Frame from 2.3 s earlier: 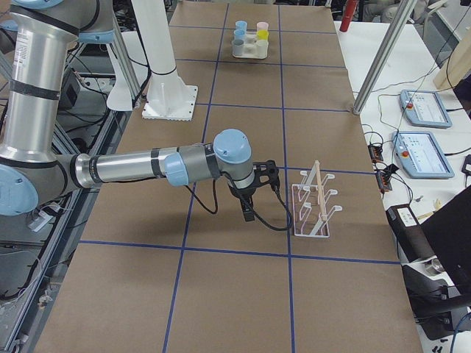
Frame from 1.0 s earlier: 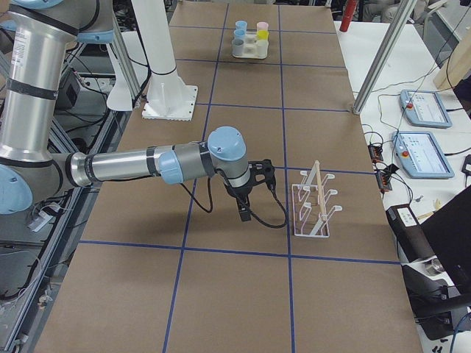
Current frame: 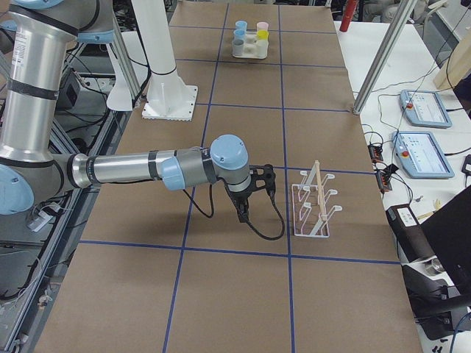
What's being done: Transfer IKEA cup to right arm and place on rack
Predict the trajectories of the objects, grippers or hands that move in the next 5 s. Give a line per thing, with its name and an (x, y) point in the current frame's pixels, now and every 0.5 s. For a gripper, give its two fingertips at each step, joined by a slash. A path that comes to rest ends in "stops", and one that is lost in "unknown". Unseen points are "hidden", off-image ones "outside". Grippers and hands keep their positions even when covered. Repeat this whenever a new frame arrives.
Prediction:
pink cup: (263, 28) (263, 28) (263, 28) (263, 28) (263, 28) (263, 28) (263, 28) (263, 28) (264, 26) (266, 22) (268, 17)
robot's left gripper: outside/(263, 0) (268, 7)/(263, 12) (270, 10)/(266, 15) (270, 11)/(266, 16) (270, 12)/(267, 17) (269, 15)/(266, 20) (268, 19)/(264, 24) (266, 23)/(262, 28) (264, 27)/(263, 28) (267, 23)/(266, 23) (273, 6)/(273, 6)
robot's right gripper: (243, 193)/(246, 217) (247, 187)/(248, 212) (248, 186)/(250, 211) stops

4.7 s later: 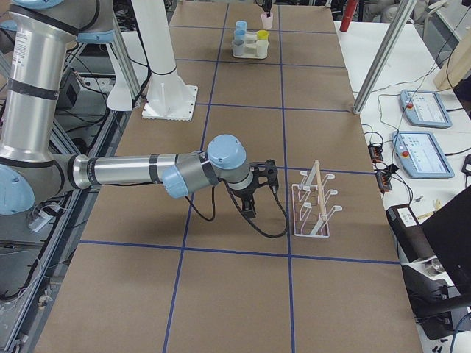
pink cup: (267, 21) (269, 16) (271, 10) (269, 16) (265, 27) (260, 32) (255, 34) (253, 36) stops
robot's left gripper: (269, 17)/(269, 17) (275, 3)/(275, 3) (274, 3)/(274, 4) (275, 20)/(274, 20) (268, 35)/(268, 34) (260, 40)/(260, 39) (255, 43)/(255, 43) (253, 45)/(253, 45) stops
robot's right gripper: (250, 188)/(253, 213) (251, 182)/(255, 207) (262, 153)/(263, 177) (274, 109)/(271, 131) (277, 68)/(270, 88) (268, 47)/(259, 66) (264, 41)/(255, 60) (260, 39)/(251, 57) (259, 36)/(250, 54) stops

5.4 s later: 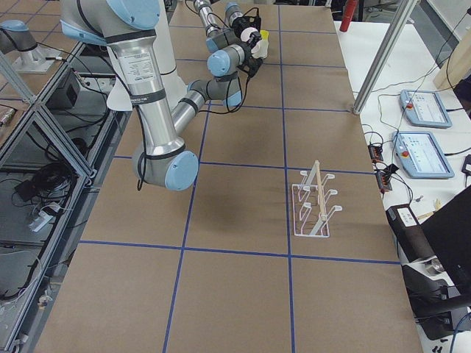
pink cup: (250, 37) (250, 36) (250, 35) (254, 39) (261, 54) (272, 78) (283, 102) (289, 128) (294, 151) (295, 154) (295, 158)
robot's left gripper: (251, 46)/(251, 46) (250, 51)/(251, 38) (251, 52)/(251, 34) (254, 48)/(255, 30) (260, 44)/(260, 27) (262, 44)/(260, 29) (269, 43)/(266, 31) (275, 45)/(272, 36) (278, 44)/(275, 38) stops
robot's right gripper: (261, 37)/(252, 52) (260, 37)/(253, 50) (260, 36)/(253, 49) (264, 41)/(257, 53) (270, 48)/(263, 61) (277, 73)/(273, 88) (290, 96)/(288, 111) (293, 125)/(293, 140) (300, 142)/(301, 155) (302, 148)/(303, 161) (300, 149)/(302, 161)

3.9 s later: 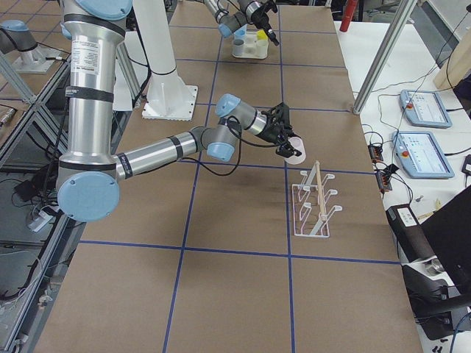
pink cup: (294, 150) (295, 154) (295, 158) (296, 161) (296, 162) (297, 163) (297, 164) (298, 167) (299, 169) (298, 171) (298, 173)
robot's right gripper: (300, 140)/(300, 154) (302, 148)/(303, 160) (300, 149)/(301, 161) (301, 152)/(302, 164) (302, 154)/(303, 166) (302, 155)/(304, 167) (303, 156)/(305, 167) (304, 157)/(305, 168) (305, 160)/(306, 172) (306, 163)/(307, 174) (304, 165)/(305, 177)

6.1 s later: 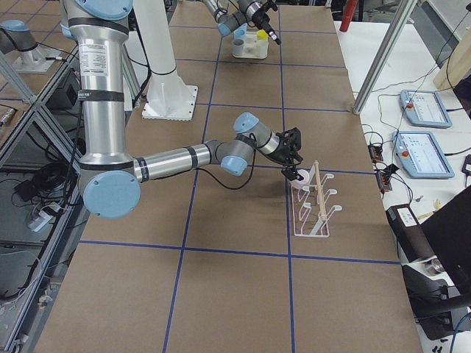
light blue cup: (241, 27) (241, 27) (241, 27) (241, 27) (241, 27) (241, 27) (241, 27) (242, 27) (243, 26) (245, 24) (261, 26)
robot's left gripper: (281, 43)/(277, 39) (285, 36)/(278, 39) (284, 18)/(275, 25) (267, 11)/(260, 16) (252, 10)/(246, 15) (247, 10)/(241, 16) (245, 18)/(240, 22) (244, 22)/(240, 25) (242, 25)/(242, 26) (248, 20)/(248, 21) (273, 7)/(273, 7)
robot's right gripper: (301, 161)/(302, 179) (293, 153)/(294, 171) (279, 150)/(280, 169) (263, 153)/(264, 172) (259, 155)/(260, 174) (259, 157)/(260, 176) (259, 158)/(260, 177) (259, 158)/(260, 178) (259, 159)/(260, 179) (259, 158)/(260, 177) (259, 151)/(260, 170)

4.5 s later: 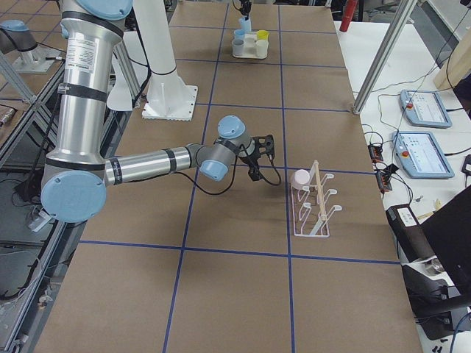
light blue cup: (245, 24) (261, 27) (277, 29) (291, 31) (281, 37) (271, 43) (265, 46) stops
robot's left gripper: (249, 20)/(249, 20) (274, 7)/(274, 7) (293, 6)/(293, 6) (291, 32)/(291, 32) (279, 48)/(280, 48) (270, 47)/(270, 46) (262, 50)/(262, 49) stops
robot's right gripper: (259, 158)/(260, 177) (259, 151)/(260, 170) (264, 138)/(262, 158) (273, 120)/(267, 140) (278, 99)/(268, 119) (281, 84)/(268, 102) (282, 77)/(268, 92) (284, 67)/(269, 81) (280, 59)/(266, 73) (279, 58)/(265, 72) (276, 57)/(262, 71)

